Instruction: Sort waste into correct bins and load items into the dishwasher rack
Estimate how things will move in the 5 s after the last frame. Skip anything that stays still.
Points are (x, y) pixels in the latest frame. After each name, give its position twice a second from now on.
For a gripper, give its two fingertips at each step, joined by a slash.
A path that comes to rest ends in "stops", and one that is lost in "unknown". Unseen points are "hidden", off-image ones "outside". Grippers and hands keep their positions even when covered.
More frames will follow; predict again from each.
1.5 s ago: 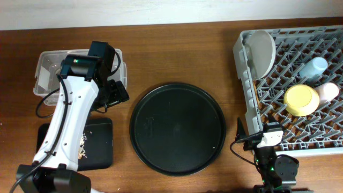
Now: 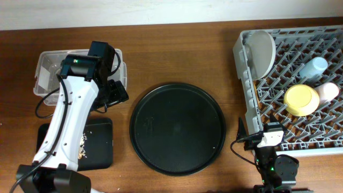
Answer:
robot's left gripper: (92, 113)/(119, 101) (94, 130)/(120, 118) (94, 132)/(122, 129) (97, 138)/(124, 136) (95, 125)/(123, 124) (93, 122)/(123, 124) stops

